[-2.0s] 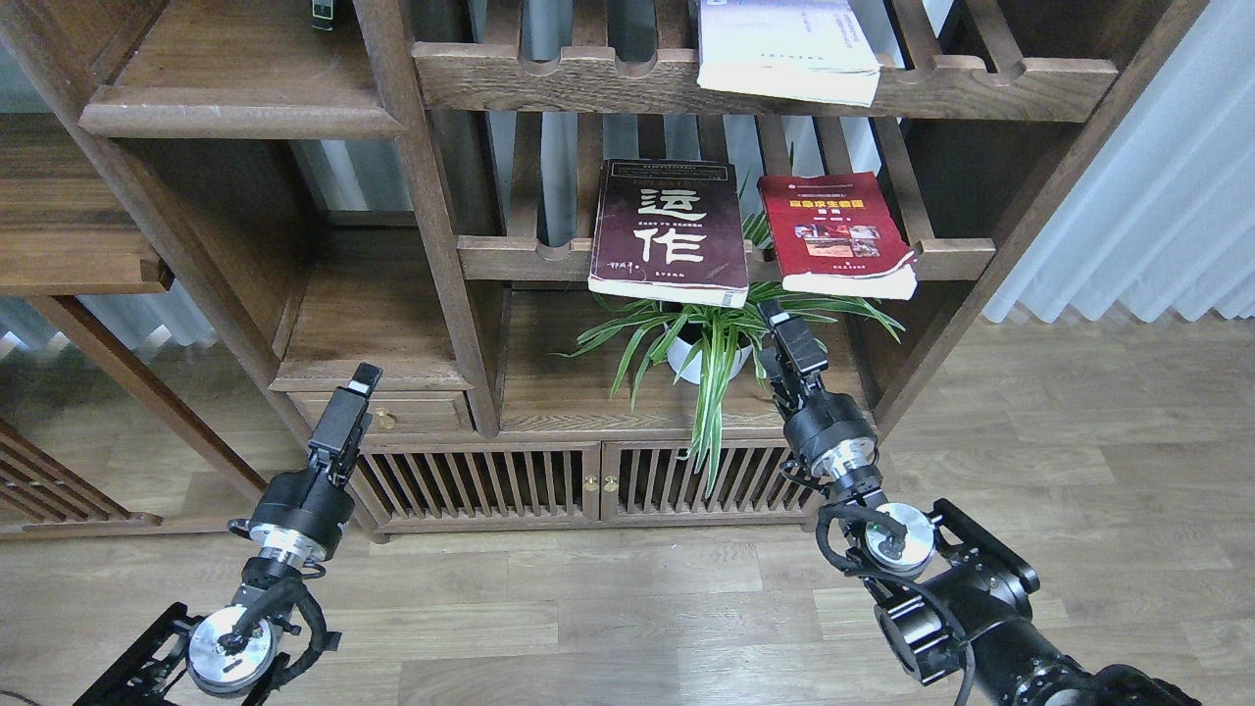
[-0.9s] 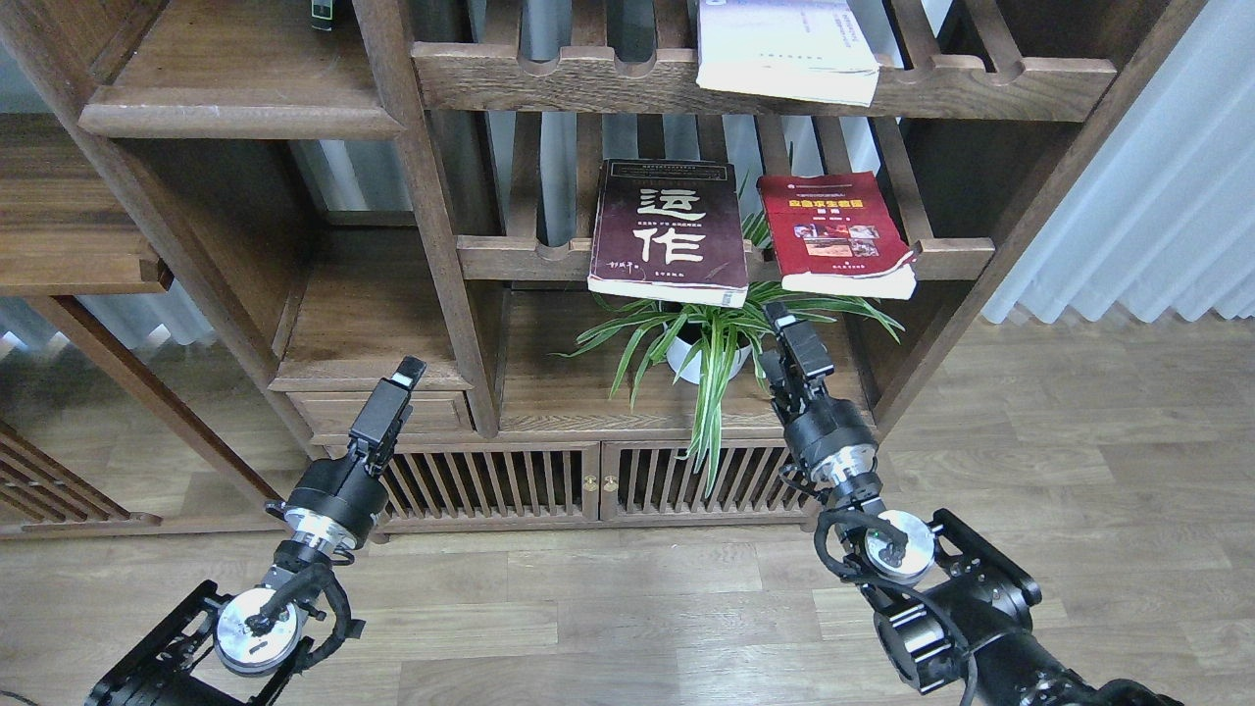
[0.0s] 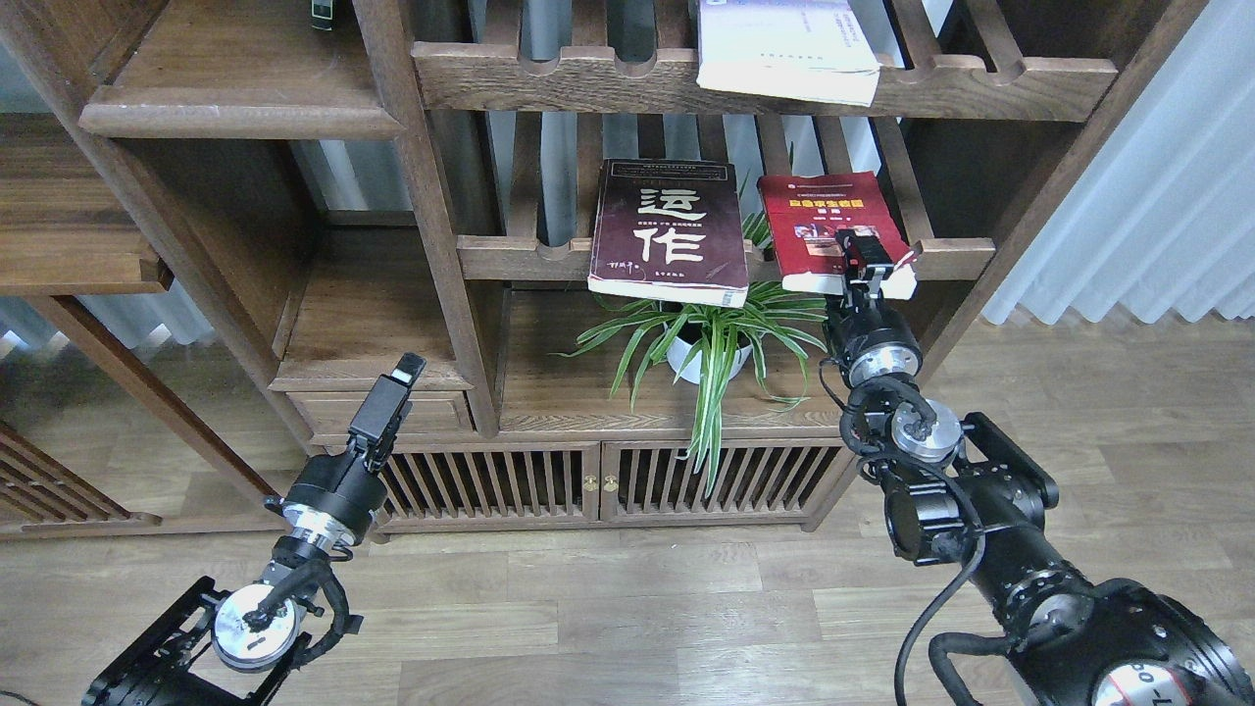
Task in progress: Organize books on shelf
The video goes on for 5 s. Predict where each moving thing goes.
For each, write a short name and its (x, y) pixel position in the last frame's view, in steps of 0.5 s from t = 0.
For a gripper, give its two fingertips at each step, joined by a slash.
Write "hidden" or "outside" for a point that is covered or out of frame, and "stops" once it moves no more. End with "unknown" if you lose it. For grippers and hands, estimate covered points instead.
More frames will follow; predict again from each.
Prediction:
red book: (835, 235) (840, 230) (857, 209) (793, 358) (748, 472) (662, 458) (545, 483) (537, 495) (537, 518) stops
robot's left gripper: (384, 356)/(460, 396) (374, 354)/(451, 394) (380, 357)/(457, 396) (383, 368)/(459, 407) (468, 451)/(527, 508) (462, 429)/(530, 482) (480, 467)/(551, 520) (492, 482)/(560, 535) (506, 474)/(547, 504) (527, 490)/(531, 493) (503, 471)/(507, 473)
robot's right gripper: (850, 256)/(819, 257) (853, 259)/(850, 258) (863, 258)/(860, 257) (821, 417)/(818, 418) (761, 503)/(759, 503) (685, 460)/(684, 461) (586, 508)/(585, 509) (578, 523)/(576, 524) (578, 542)/(576, 543) (578, 542)/(576, 544) (613, 520)/(564, 557)

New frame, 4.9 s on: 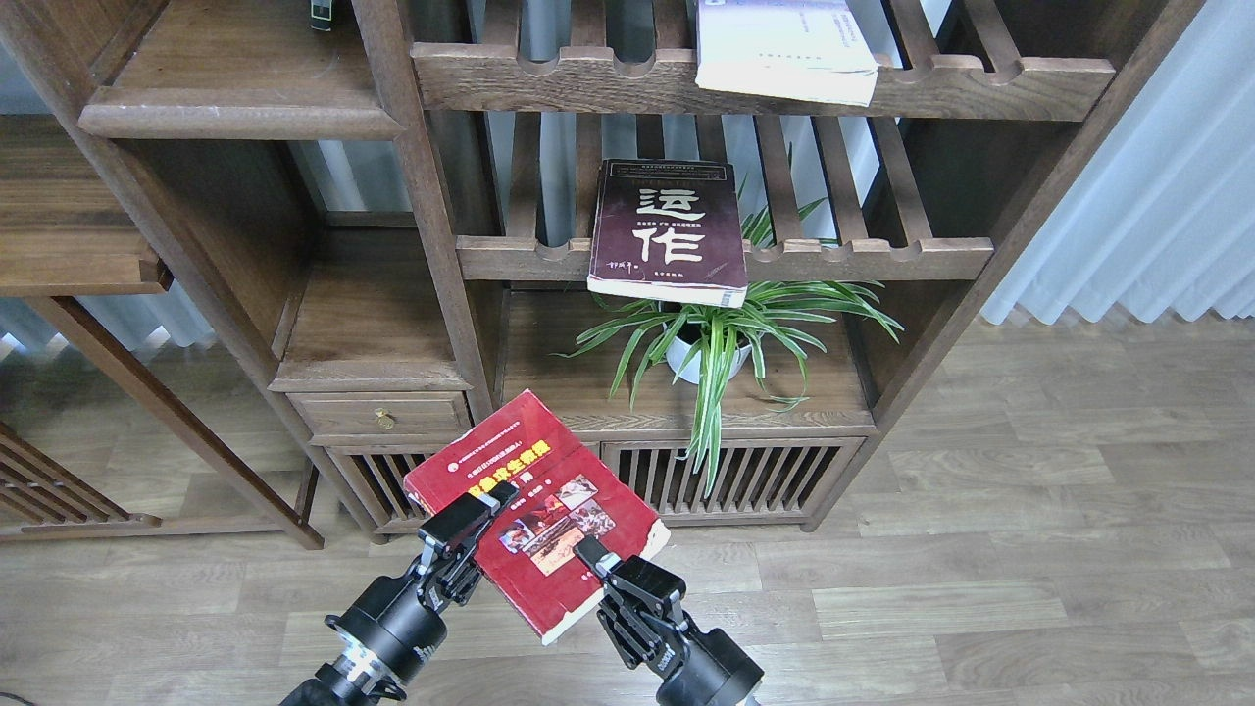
red book: (537, 516) (516, 499) (512, 496) (510, 495) (514, 500) (515, 499) (513, 496) (504, 486) (365, 430) (142, 223) (59, 67)
robot's left gripper: (522, 479)/(526, 481) (430, 458)/(433, 461) (444, 436)/(447, 439) (434, 447)/(437, 450) (437, 448)/(440, 450) (442, 448)/(445, 450) (439, 448)/(442, 450) (433, 441)/(436, 444) (322, 398)/(325, 401) outside outside
robot's right gripper: (605, 524)/(560, 558) (631, 526)/(578, 565) (637, 525)/(571, 574) (633, 528)/(564, 581) (637, 528)/(568, 580) (641, 529)/(573, 580) (616, 530)/(602, 539) (647, 518)/(579, 570) (653, 518)/(585, 569) (660, 525)/(594, 575) (663, 523)/(598, 574)

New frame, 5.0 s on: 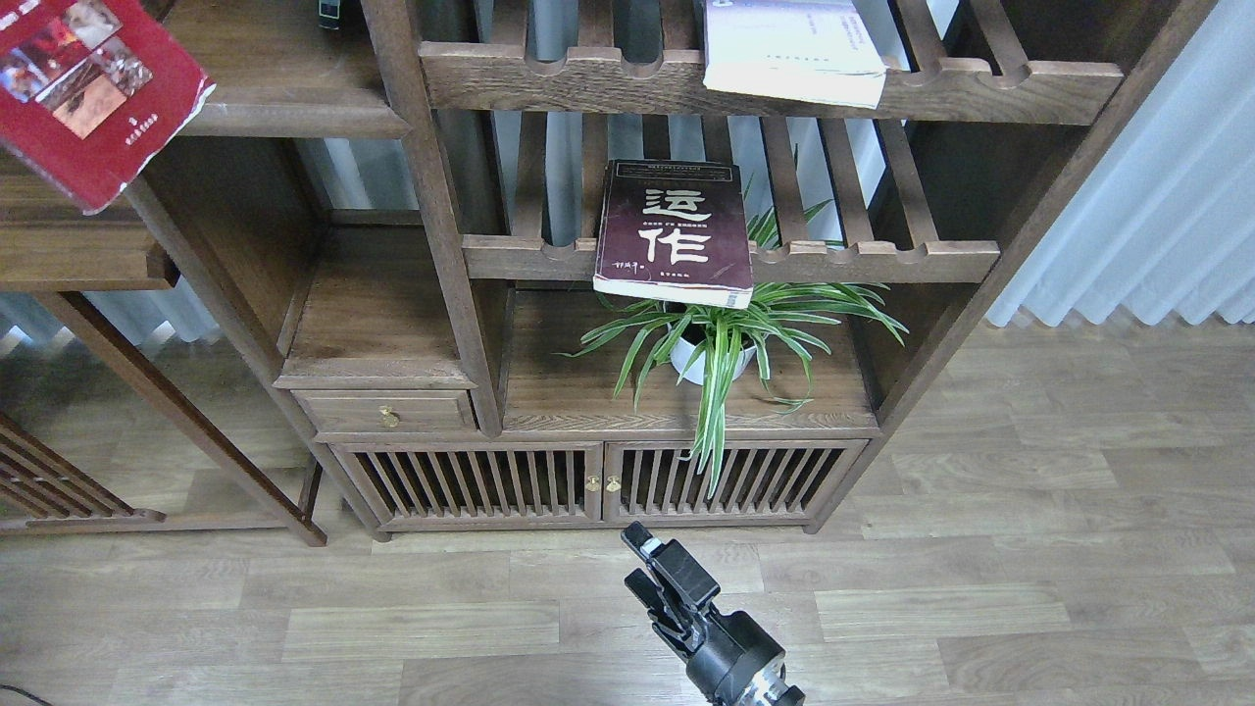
red book: (59, 67) (95, 19) (120, 12) hidden (227, 8) (229, 14) (241, 22) (250, 29) (253, 29) (229, 31) (227, 31)
robot's left gripper: outside outside outside outside outside outside outside outside outside outside (36, 31)/(112, 149)
robot's right gripper: (663, 523)/(598, 574) (664, 517)/(599, 567) (660, 488)/(594, 538) (661, 478)/(595, 526) (659, 460)/(591, 507) (659, 459)/(590, 506) (678, 452)/(608, 494) (682, 451)/(612, 492) (712, 445)/(641, 479) (709, 361)/(632, 395) (731, 143)/(633, 181)

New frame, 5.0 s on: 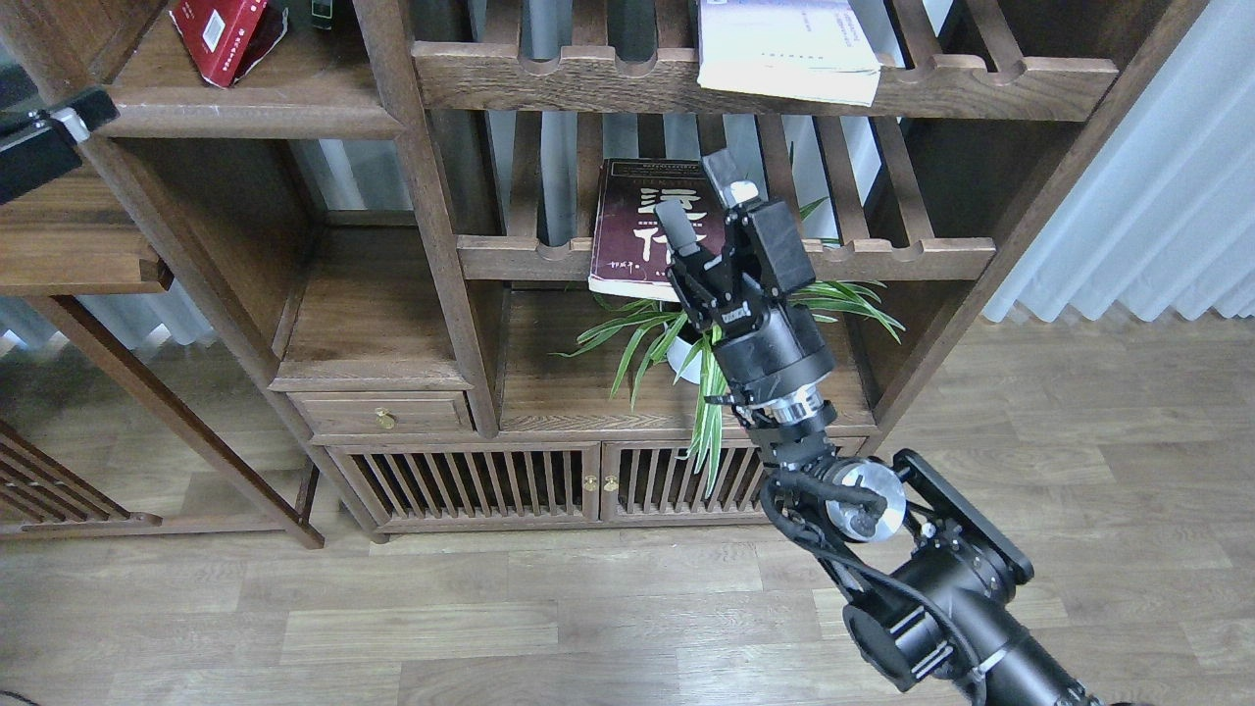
white book: (786, 45) (786, 45) (786, 43) (773, 43) (785, 76) (942, 176) (959, 363) (727, 460) (599, 530) (568, 555) (557, 568)
robot's left gripper: (36, 31)/(112, 148) (68, 119)/(148, 219) (77, 122)/(159, 220) (60, 123)/(148, 218) (98, 186)/(186, 270) (182, 276)/(257, 347) (329, 413)/(393, 474) (419, 465)/(492, 505) (467, 492)/(535, 532) (496, 527)/(551, 564) (524, 540)/(530, 544)
robot's right gripper: (731, 143)/(633, 181) (742, 89)/(650, 122) (811, 60)/(742, 73) (797, 65)/(792, 65) (799, 87)/(794, 87) (992, 300)/(988, 299) (960, 415)/(955, 416) (719, 508)/(715, 510) (628, 565)/(624, 568) (603, 581)/(599, 585) (597, 597)/(592, 601)

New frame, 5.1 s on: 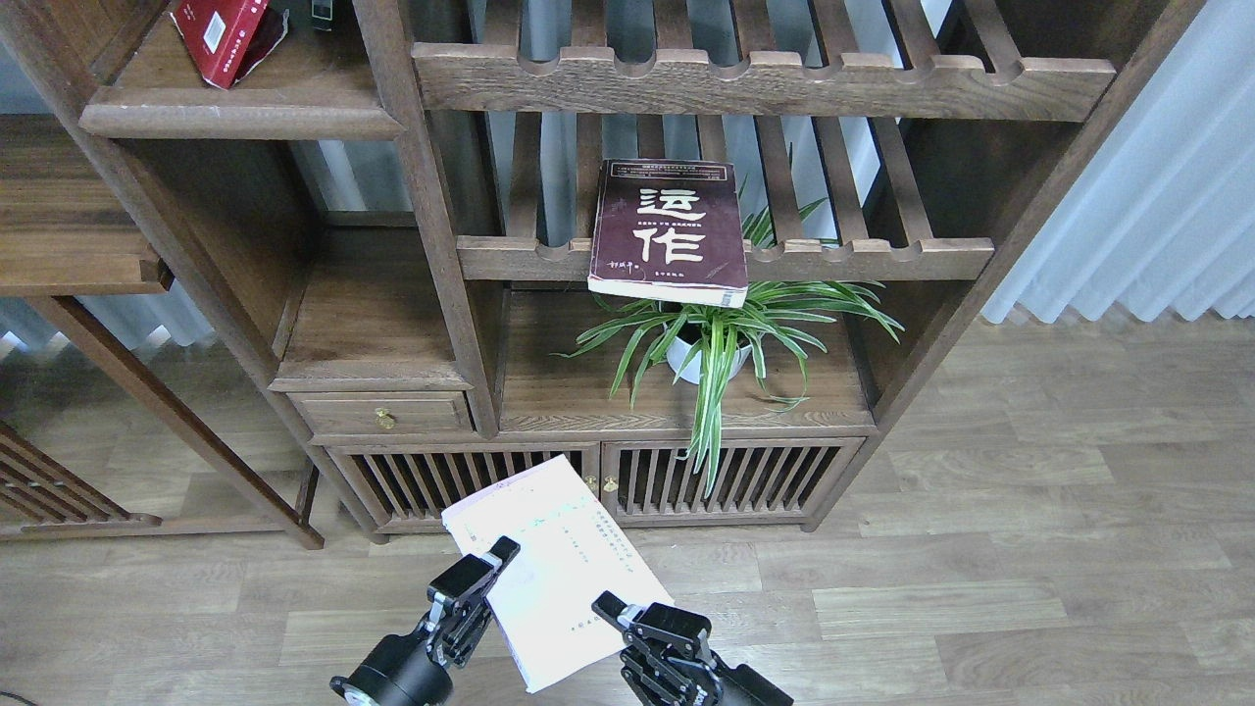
white book: (555, 571) (508, 514) (293, 318) hidden hidden hidden (108, 4) (159, 7) (166, 21) (209, 456) hidden
robot's left gripper: (525, 546)/(527, 548) (460, 470)/(460, 470) (255, 273)/(255, 273) outside outside outside outside outside outside outside outside/(205, 20)
robot's right gripper: (599, 598)/(589, 608) (629, 580)/(575, 651) (649, 577)/(597, 645) (643, 574)/(590, 641) (639, 560)/(586, 627) (636, 549)/(583, 616) (641, 541)/(587, 606) (637, 536)/(583, 602) (637, 535)/(582, 602) (638, 538)/(584, 604) (658, 473)/(597, 526)

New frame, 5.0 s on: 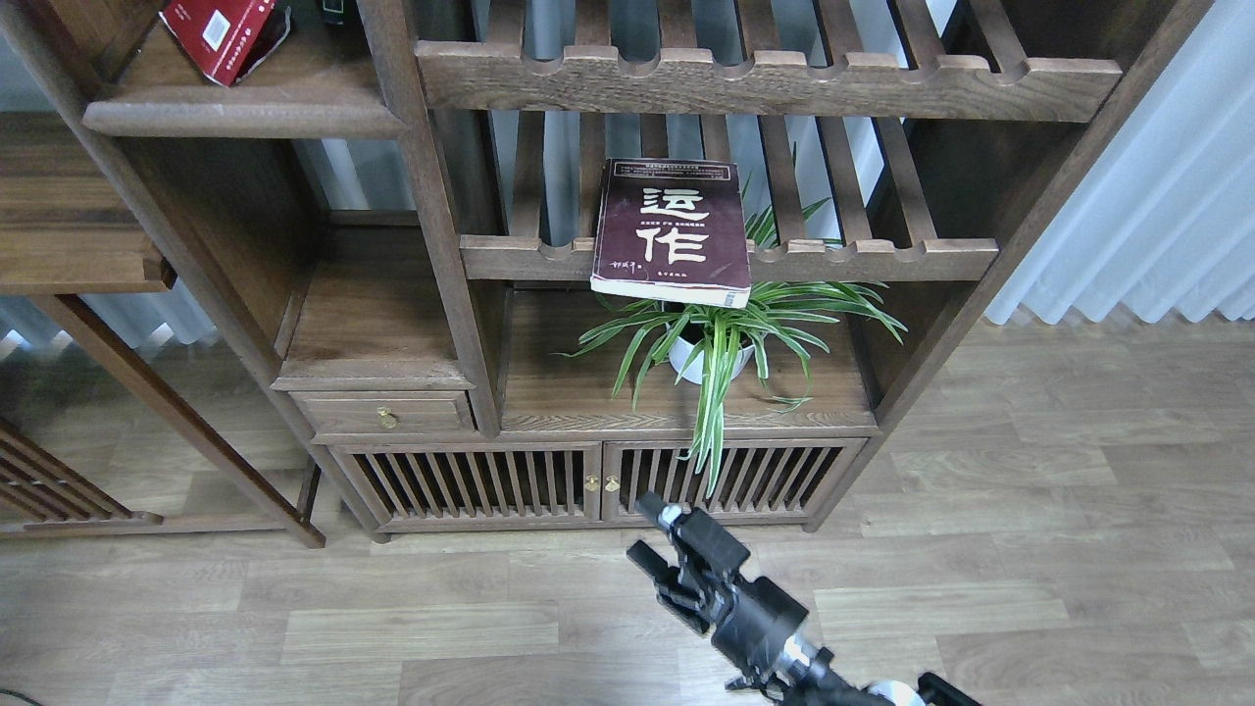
dark maroon book with large white characters: (669, 231) (669, 231) (669, 231) (669, 231) (669, 229) (660, 230) (594, 268) (565, 379) (536, 491) (511, 566) (502, 578)
robot's left gripper: outside/(206, 27) (173, 203)/(218, 300) (153, 308)/(201, 396) (169, 438)/(212, 520) (137, 413)/(187, 495) (128, 409)/(180, 491) (216, 468)/(288, 524) (336, 506)/(403, 543) (380, 533)/(444, 575) (411, 556)/(460, 591) (419, 564)/(464, 599)
robot's right gripper: (657, 471)/(595, 524) (644, 402)/(581, 455) (719, 298)/(655, 334) (717, 253)/(658, 282) (700, 272)/(675, 284) (693, 265)/(683, 270) (615, 306)/(604, 313) (627, 468)/(615, 479) (589, 553)/(578, 566) (569, 586)/(558, 601) (559, 607)/(549, 623)

